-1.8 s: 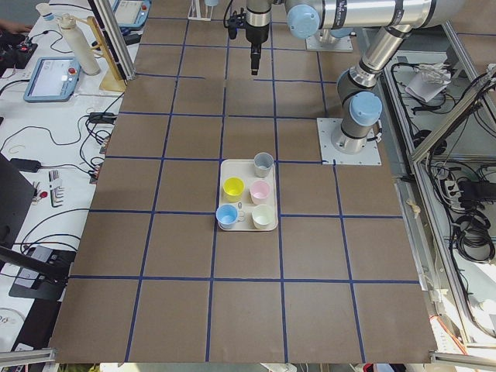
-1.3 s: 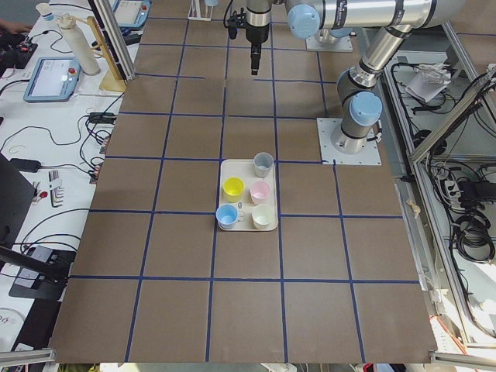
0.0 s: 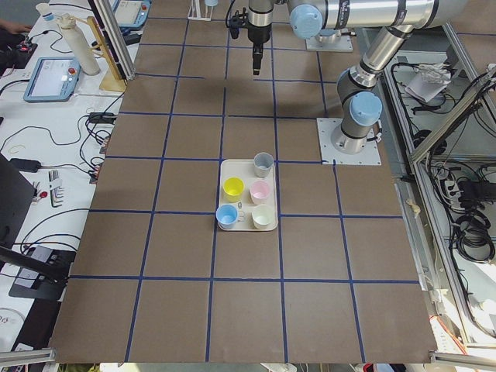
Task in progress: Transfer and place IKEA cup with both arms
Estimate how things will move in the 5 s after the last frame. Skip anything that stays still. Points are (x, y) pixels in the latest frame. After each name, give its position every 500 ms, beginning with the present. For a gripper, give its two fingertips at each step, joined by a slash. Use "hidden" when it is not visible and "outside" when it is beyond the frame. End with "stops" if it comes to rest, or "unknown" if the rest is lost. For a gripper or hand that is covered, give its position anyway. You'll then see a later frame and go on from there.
robot's left gripper: (256, 76)/(257, 60) (256, 76)/(257, 60) (256, 74)/(257, 58) (256, 73)/(257, 57) (257, 73)/(258, 57) (258, 74)/(258, 58) (257, 74)/(258, 58) (256, 74)/(256, 58) (248, 72)/(246, 51) (242, 52)/(239, 26) (239, 28)/(235, 1)

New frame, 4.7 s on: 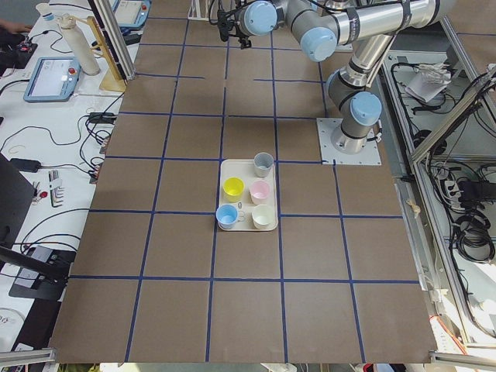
robot's left gripper: (240, 40)/(237, 13) (237, 17)/outside (236, 3)/outside outside outside outside outside outside outside outside outside

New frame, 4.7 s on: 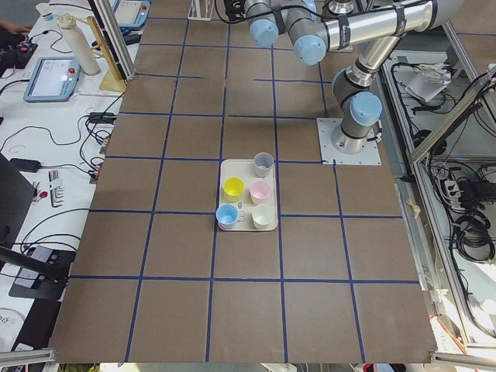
light blue cup: hidden hidden hidden (239, 52) (234, 91) (229, 132) (227, 154) (228, 165) (231, 166) (233, 165) (235, 165)
robot's left gripper: outside outside outside (235, 42)/(235, 41) (240, 90)/(240, 90) (232, 128)/(232, 128) (228, 151)/(228, 151) (231, 159)/(231, 158) (234, 159)/(234, 159) (235, 159)/(236, 155) (233, 143)/(236, 126)

